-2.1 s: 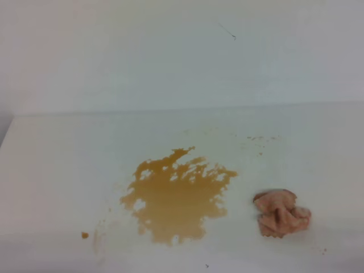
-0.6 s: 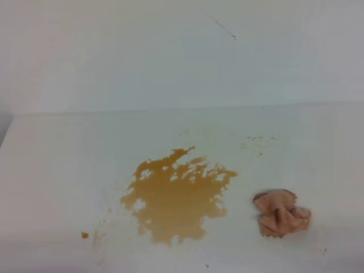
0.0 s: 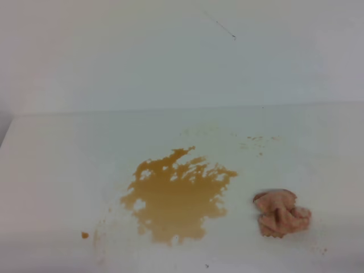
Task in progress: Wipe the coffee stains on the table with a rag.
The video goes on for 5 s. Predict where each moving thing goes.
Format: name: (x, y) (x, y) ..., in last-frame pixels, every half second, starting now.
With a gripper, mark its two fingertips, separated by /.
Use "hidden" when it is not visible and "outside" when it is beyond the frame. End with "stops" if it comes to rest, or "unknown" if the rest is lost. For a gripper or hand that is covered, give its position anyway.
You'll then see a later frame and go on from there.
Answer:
pink rag: (281, 213) (281, 213) (281, 213) (281, 213) (281, 213) (281, 213) (281, 213) (281, 213) (271, 190) (248, 162) (220, 183)
robot's right gripper: outside outside outside outside outside outside (291, 191)/(322, 172) (279, 218)/(305, 201) (278, 187)/(285, 183) (251, 165)/(258, 161) (214, 212)/(220, 207)

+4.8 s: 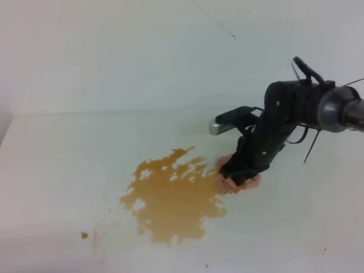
pink rag: (237, 173) (196, 197) (179, 186) (212, 179) (220, 201) (181, 231) (141, 217) (153, 171) (157, 180) (160, 189) (173, 188)
robot's right gripper: (233, 191)/(239, 187) (189, 238)/(195, 232) (187, 192)/(192, 184) (224, 157)/(230, 150) (228, 208)/(234, 202) (183, 245)/(188, 237) (144, 219)/(150, 212) (167, 179)/(173, 174) (194, 163)/(200, 159) (165, 200)/(170, 195) (190, 192)/(196, 186)

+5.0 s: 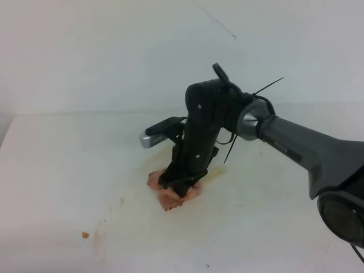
pink rag: (173, 188) (212, 153) (206, 121) (169, 157) (133, 192) (96, 221) (87, 196) (127, 115) (199, 99) (265, 128) (271, 161)
robot's right gripper: (190, 192)/(196, 186) (216, 157)/(222, 154) (212, 111)/(219, 108) (188, 141)/(194, 138) (136, 193)/(142, 187) (86, 253)/(92, 244) (85, 181)/(92, 173) (123, 103)/(131, 95) (198, 72)/(206, 64) (269, 115)/(277, 107) (275, 162)/(287, 150)

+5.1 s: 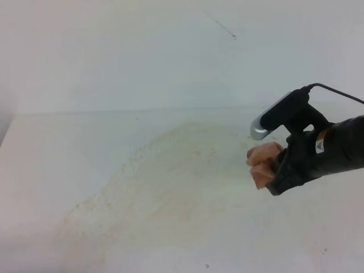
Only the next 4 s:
pink rag: (270, 164) (271, 206) stops
robot's right gripper: (272, 164)/(288, 148) (276, 158)/(298, 139) (349, 114)/(349, 114) outside outside outside outside outside outside

